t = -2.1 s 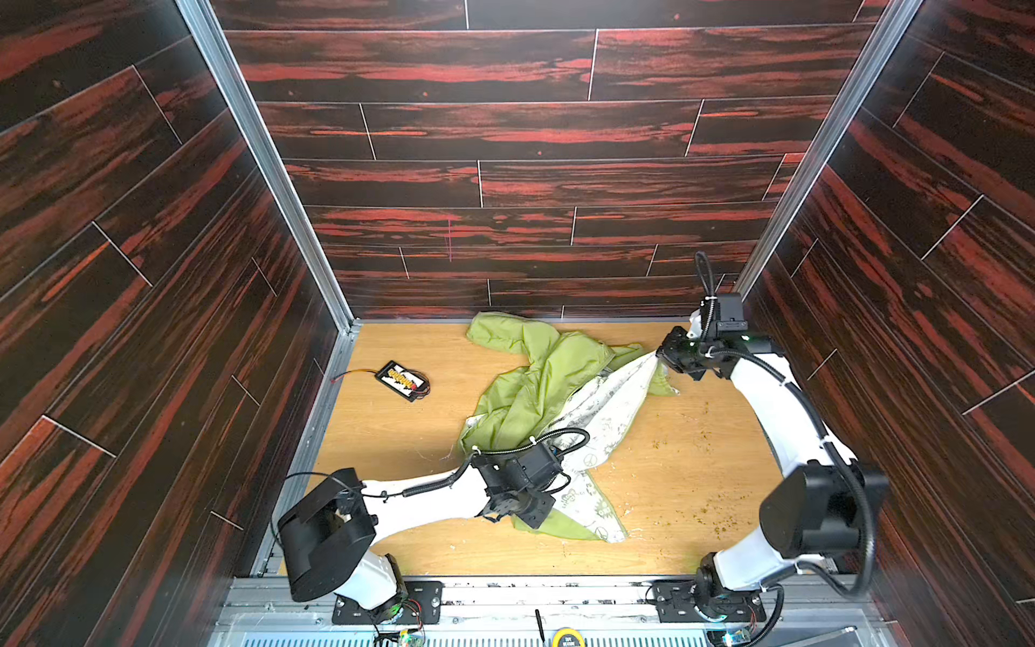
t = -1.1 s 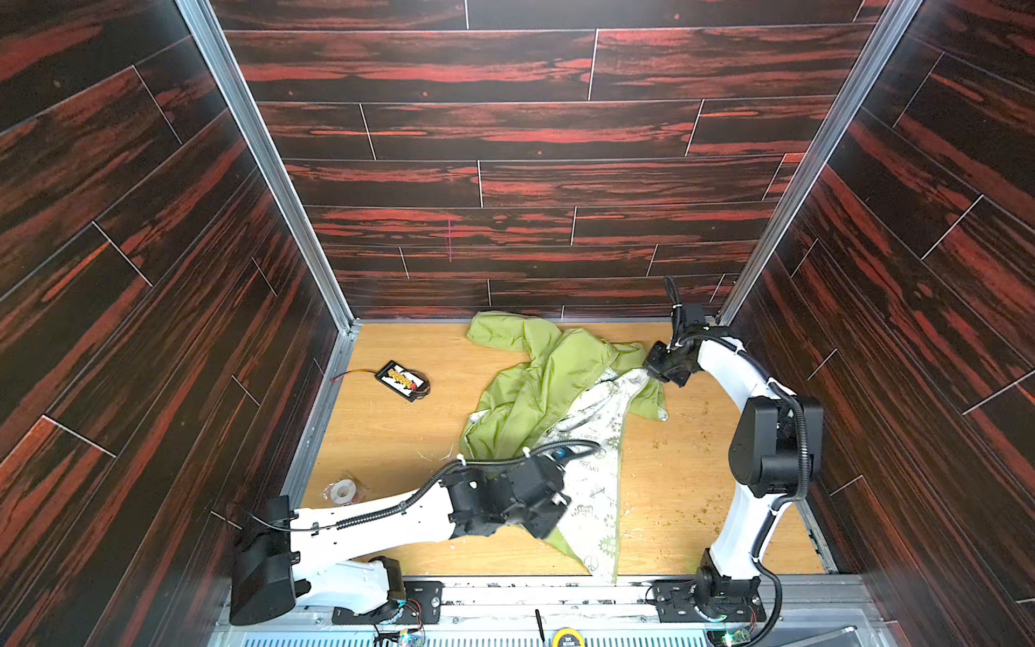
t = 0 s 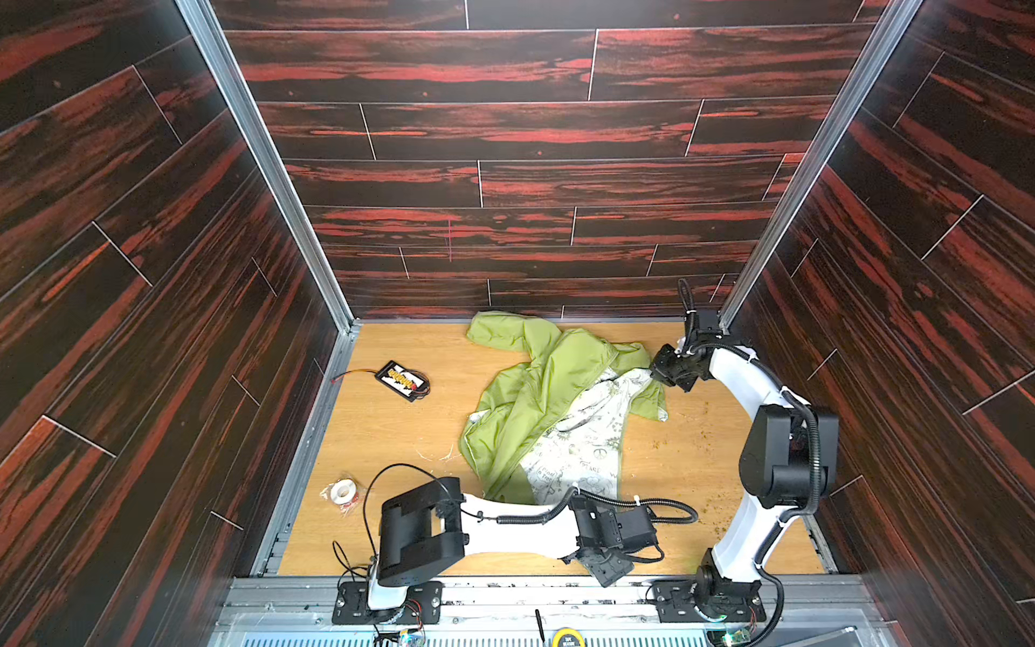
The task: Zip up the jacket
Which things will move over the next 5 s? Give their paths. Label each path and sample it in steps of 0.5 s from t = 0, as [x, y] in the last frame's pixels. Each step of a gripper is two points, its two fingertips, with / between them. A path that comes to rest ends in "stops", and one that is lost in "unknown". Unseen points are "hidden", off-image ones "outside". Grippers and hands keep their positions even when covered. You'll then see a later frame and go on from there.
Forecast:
robot's left gripper: [598, 540]/[617, 571] [598, 544]/[619, 572] [604, 547]/[615, 562] [602, 545]/[603, 545] [593, 523]/[606, 545] [579, 548]/[586, 572] [583, 555]/[588, 576] [585, 564]/[586, 565] [560, 511]/[560, 512] [577, 525]/[592, 545] [571, 543]/[593, 555]
robot's right gripper: [653, 375]/[654, 375] [653, 379]/[654, 379] [655, 377]/[656, 378] [664, 374]/[665, 375] [665, 369]/[666, 370] [665, 370]/[666, 371] [664, 370]/[665, 370] [667, 369]/[668, 370] [676, 362]/[677, 363] stops

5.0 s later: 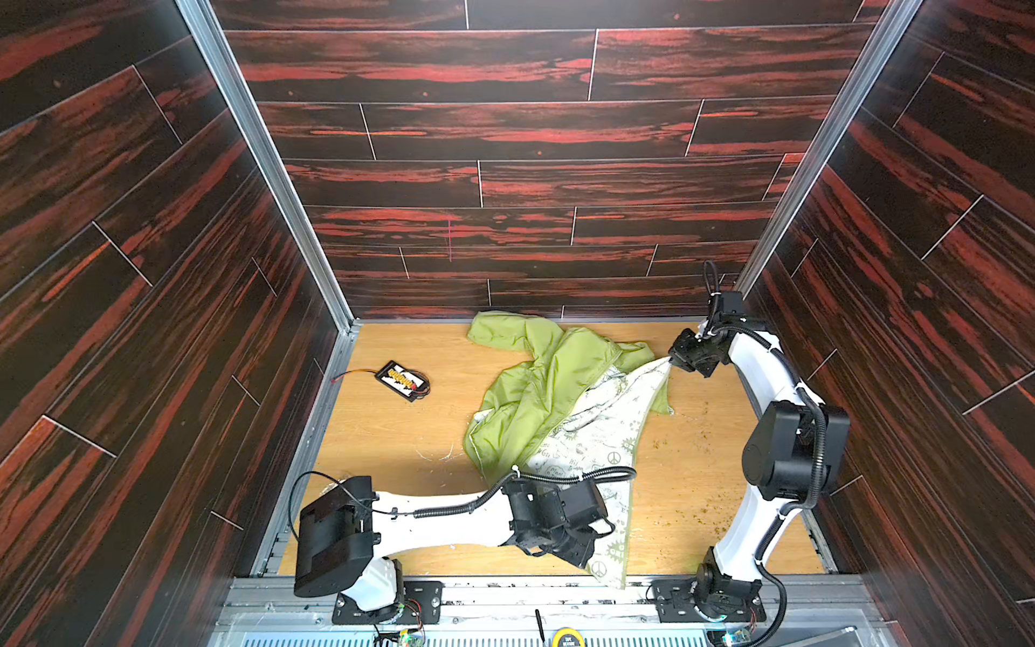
robot's left gripper: [570, 543]/[591, 554] [559, 547]/[581, 551] [573, 552]/[573, 552] [571, 505]/[572, 505] [502, 486]/[502, 485] [474, 502]/[482, 490] [476, 467]/[496, 458] [559, 474]/[580, 489] [552, 483]/[568, 502] [542, 477]/[559, 494] [531, 469]/[551, 485]
robot's right gripper: [673, 360]/[674, 361] [668, 369]/[669, 370] [666, 373]/[666, 374] [671, 355]/[672, 356] [632, 334]/[633, 335] [613, 346]/[623, 353] [625, 332]/[640, 341] [641, 390]/[654, 399] [638, 415]/[647, 427] [613, 416]/[620, 427] [586, 438]/[592, 446]

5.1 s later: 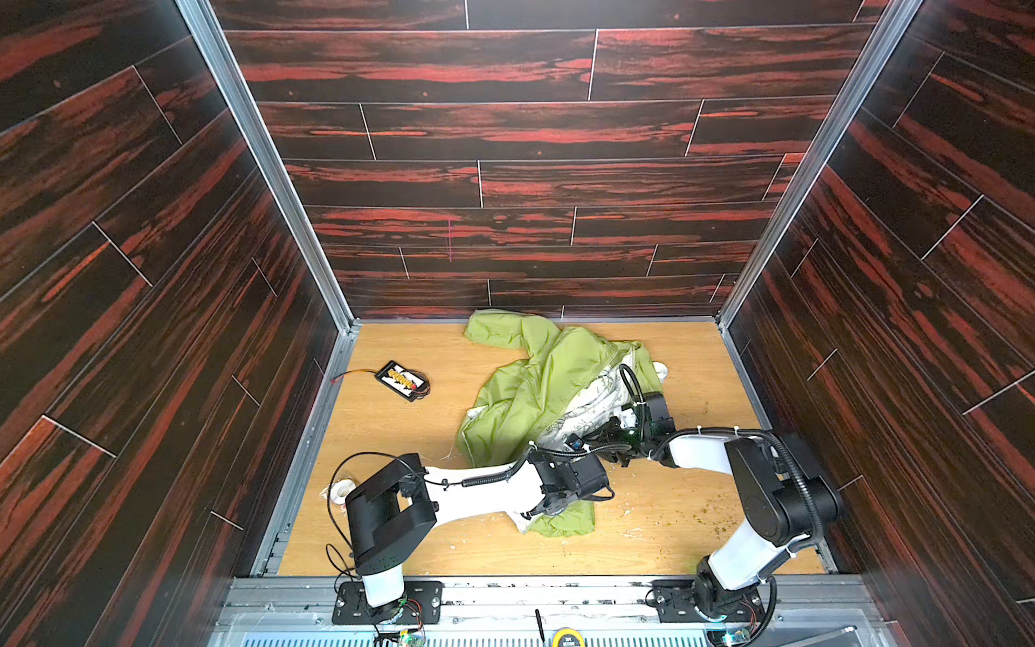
green jacket with white patterned lining: [556, 411] [555, 411] [553, 411] [552, 411] [547, 411] [547, 411] [547, 411] [554, 421] [566, 429] stops
robot's left gripper: [529, 470]/[549, 486] [535, 470]/[555, 487] [542, 459]/[563, 473] [539, 451]/[560, 461] [533, 472]/[554, 484] [529, 477]/[549, 489] [528, 474]/[529, 475] [551, 493]/[552, 494] [565, 522]/[566, 523] stops
robot's right gripper: [583, 439]/[587, 446] [579, 419]/[579, 420] [572, 414]/[572, 415] [571, 413]/[571, 413] [567, 396]/[567, 396] [566, 396]/[566, 397] [568, 398]/[569, 399] [577, 400]/[580, 404] [630, 367]/[642, 377] [637, 362]/[649, 370] [634, 360]/[635, 360]

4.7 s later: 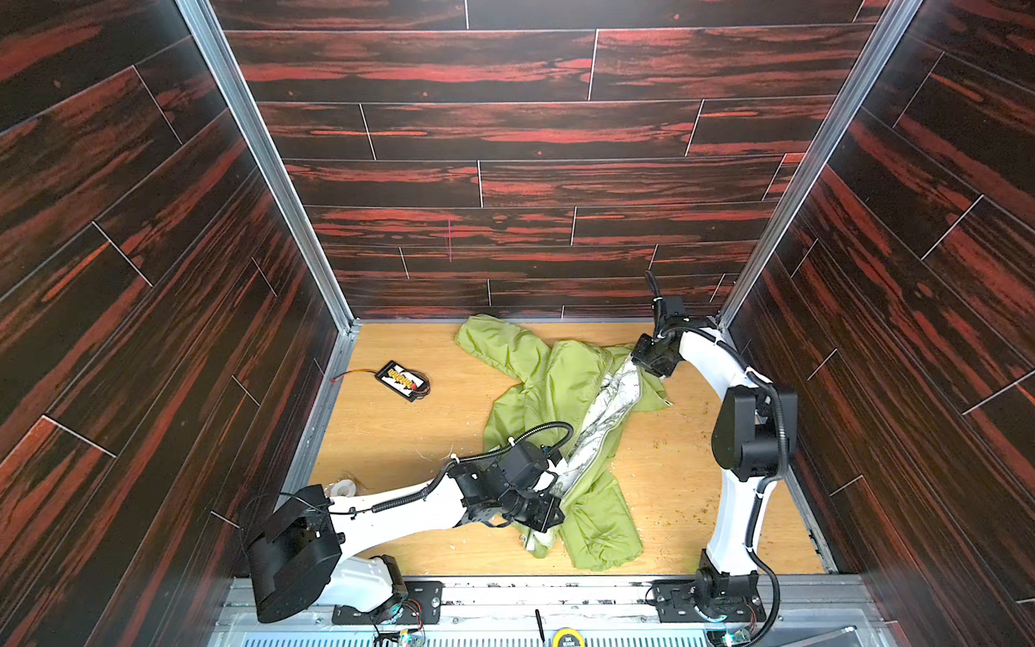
robot's left gripper: [562, 521]/[563, 521] [552, 520]/[557, 522] [550, 519]/[559, 522] [547, 519]/[556, 522] [544, 520]/[556, 524] [539, 514]/[550, 518] [539, 511]/[545, 512] [528, 521]/[529, 521] [515, 525]/[516, 525] [494, 509]/[513, 510] [469, 493]/[505, 493]
robot's right gripper: [636, 362]/[647, 368] [632, 348]/[632, 348] [626, 338]/[626, 339] [632, 345]/[638, 349] [634, 356]/[643, 361] [632, 362]/[633, 363] [619, 345]/[620, 345] [592, 333]/[592, 333] [593, 324]/[595, 329] [602, 326]/[613, 341] [631, 334]/[647, 347]

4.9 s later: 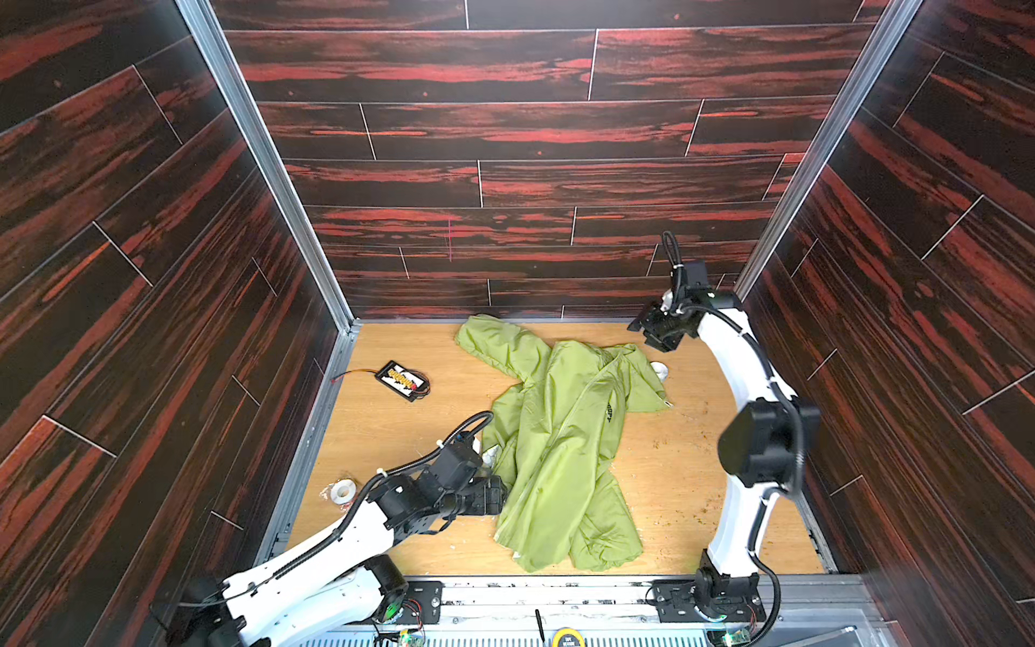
robot's left gripper: [470, 493]/[506, 493] [467, 485]/[504, 485] [487, 479]/[503, 479] [498, 479]/[499, 479] [491, 477]/[493, 477] [488, 476]/[489, 476] [474, 462]/[493, 461] [463, 441]/[490, 439] [456, 426]/[492, 421] [476, 449]/[506, 447] [490, 469]/[516, 467]
robot's right gripper: [629, 327]/[646, 340] [594, 436]/[613, 444] [582, 464]/[593, 470] [585, 444]/[591, 448] [592, 433]/[599, 438] [594, 426]/[604, 432] [605, 413]/[629, 424] [624, 385]/[651, 392] [605, 384]/[634, 391] [582, 426]/[598, 433] [560, 460]/[578, 465]

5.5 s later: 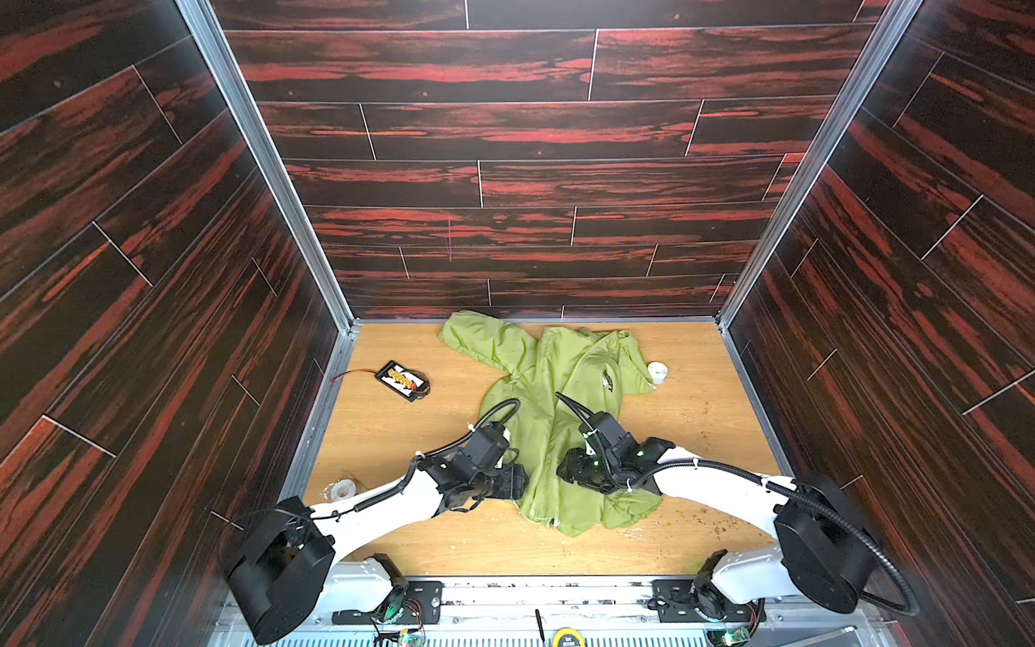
robot's left gripper: [502, 480]/[528, 482] [505, 480]/[532, 484] [494, 466]/[522, 473] [522, 477]/[541, 485] [515, 469]/[516, 469] [514, 463]/[514, 463] [524, 461]/[524, 462] [517, 450]/[518, 450] [503, 441]/[503, 441] [518, 435]/[518, 435] [529, 431]/[529, 431]
robot's right gripper: [558, 472]/[577, 478] [547, 473]/[567, 478] [550, 478]/[563, 481] [558, 484]/[566, 486] [577, 487]/[579, 488] [582, 467]/[599, 473] [533, 461]/[554, 467] [538, 471]/[557, 481] [565, 460]/[583, 473] [544, 454]/[558, 463] [532, 451]/[545, 466]

